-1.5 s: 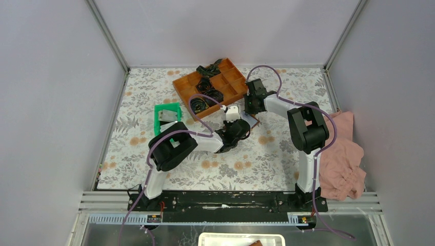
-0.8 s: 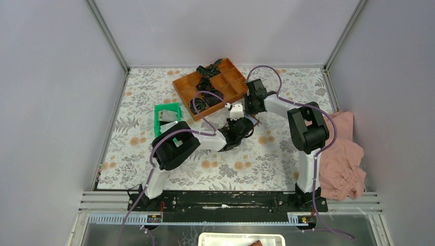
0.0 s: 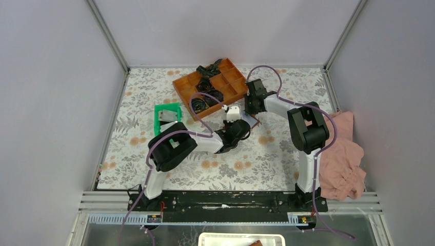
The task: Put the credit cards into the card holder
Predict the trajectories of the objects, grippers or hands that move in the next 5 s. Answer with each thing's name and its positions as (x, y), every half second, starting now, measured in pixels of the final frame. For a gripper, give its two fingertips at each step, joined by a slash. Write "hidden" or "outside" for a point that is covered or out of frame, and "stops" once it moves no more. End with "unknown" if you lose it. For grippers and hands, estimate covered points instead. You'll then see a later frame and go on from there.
robot's left gripper: (237, 125)/(237, 125) (237, 125)/(237, 125) (238, 123)/(238, 123) (238, 122)/(238, 122) (231, 124)/(232, 124) (221, 121)/(224, 121) (186, 115)/(194, 110) (160, 120)/(168, 112) (156, 118)/(165, 111) (157, 113)/(166, 107) (160, 113)/(168, 108)
robot's right gripper: (246, 114)/(246, 114) (246, 114)/(246, 114) (246, 114)/(246, 114) (246, 114)/(246, 114) (246, 116)/(246, 116) (243, 121)/(243, 121) (242, 123)/(248, 122) (237, 115)/(244, 114) stops

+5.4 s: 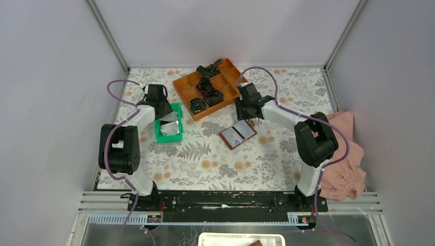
green plastic bin: (169, 123) (171, 122) (171, 122) (171, 122) (171, 122) (171, 122) (171, 122) (171, 122) (171, 121) (175, 121) (183, 131)
robot's left gripper: (162, 112)/(168, 109) (166, 109)/(166, 109) (166, 107)/(166, 107) (163, 104)/(163, 104) (163, 106)/(163, 106) (166, 108)/(166, 108) (168, 109)/(169, 108) (157, 111)/(163, 108) (155, 116)/(160, 113) (159, 119)/(159, 119) (168, 130)/(168, 130)
robot's right gripper: (238, 117)/(245, 116) (239, 118)/(245, 116) (239, 117)/(245, 116) (239, 117)/(245, 116) (239, 118)/(245, 117) (239, 119)/(246, 118) (239, 119)/(246, 118) (231, 120)/(237, 118) (220, 119)/(226, 117) (218, 121)/(225, 119) (209, 131)/(215, 127)

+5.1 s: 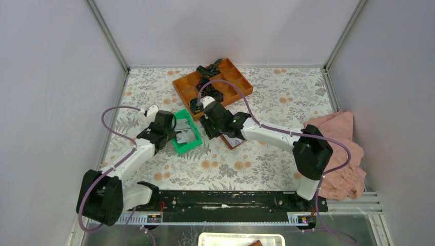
green plastic bin: (184, 132) (192, 137) (197, 140) stops
robot's left gripper: (170, 132)/(171, 131) (181, 141)/(181, 141) (188, 144)/(191, 142) (180, 142)/(186, 137) (172, 141)/(177, 136) (167, 142)/(171, 137) stops
robot's right gripper: (207, 132)/(213, 128) (201, 138)/(207, 134) (205, 143)/(211, 138) (200, 140)/(207, 135) (191, 140)/(199, 133) (189, 136)/(197, 130) (186, 137)/(194, 130) (186, 137)/(194, 132) (186, 137)/(192, 133) (186, 137)/(190, 134) (187, 136)/(188, 135)

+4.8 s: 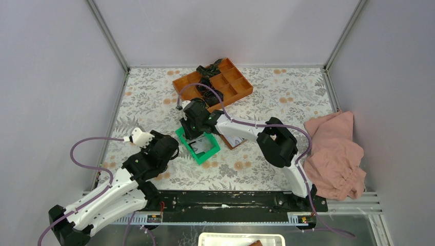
green plastic bin: (198, 142) (198, 142) (198, 142) (197, 143) (198, 142) (200, 141) (204, 139) (208, 136) (212, 134) (217, 133) (222, 130)
brown card holder: (238, 134) (238, 134) (238, 134) (238, 134) (238, 134) (238, 134) (239, 133) (241, 133) (243, 132) (247, 131) (251, 130)
robot's right gripper: (187, 137)/(189, 135) (186, 137)/(191, 134) (186, 139)/(193, 134) (187, 137)/(190, 135) (187, 137)/(189, 135) (190, 135)/(192, 134) (194, 133)/(195, 132) (198, 129)/(199, 128) (205, 124)/(206, 124) (210, 119)/(211, 118) (217, 118)/(218, 117)

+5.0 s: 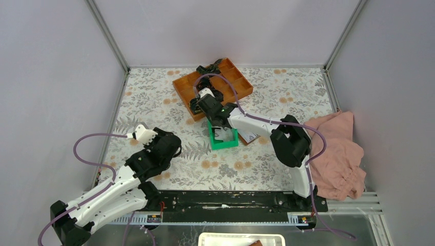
green plastic bin: (222, 130) (225, 130) (225, 129) (228, 129) (228, 129) (228, 129) (217, 132) (205, 135) (194, 138) stops
white card with black stripe: hidden hidden hidden hidden hidden hidden hidden hidden hidden (255, 127) (247, 140)
robot's left gripper: (168, 137)/(172, 133) (168, 137)/(172, 132) (169, 137)/(173, 132) (170, 136)/(175, 131) (193, 120)/(198, 118) (209, 124)/(215, 123) (200, 126)/(206, 124) (192, 128)/(198, 126) (201, 133)/(207, 131) (226, 133)/(234, 132) (226, 134)/(235, 137)
robot's right gripper: (217, 118)/(218, 117) (224, 114)/(225, 113) (230, 113)/(231, 113) (231, 113)/(231, 113) (235, 100)/(235, 100) (248, 108)/(248, 108) (236, 117)/(236, 117) (207, 125)/(207, 125) (223, 114)/(223, 114) (254, 114)/(254, 114) (249, 135)/(249, 135)

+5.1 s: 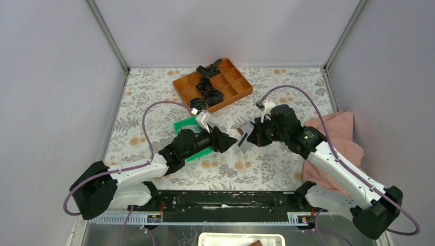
white card with black stripe: (246, 142) (240, 151) (235, 155) (234, 153) (233, 147) (232, 136) (231, 131) (232, 132) (235, 133) (244, 127) (255, 120)
robot's left gripper: (229, 135)/(237, 139) (229, 139)/(233, 145) (231, 146)/(234, 151) (233, 150)/(233, 150) (232, 143)/(232, 143) (229, 131)/(229, 131) (227, 128)/(227, 128) (229, 130)/(229, 130) (232, 131)/(232, 131) (232, 131)/(233, 129) (241, 128)/(246, 127)
robot's right gripper: (248, 138)/(248, 138) (243, 146)/(243, 146) (238, 149)/(238, 149) (237, 148)/(237, 148) (237, 143)/(242, 141) (241, 144)/(247, 143) (240, 137)/(245, 135) (239, 133)/(243, 132) (238, 131)/(239, 130) (244, 125)/(244, 125) (254, 112)/(254, 112)

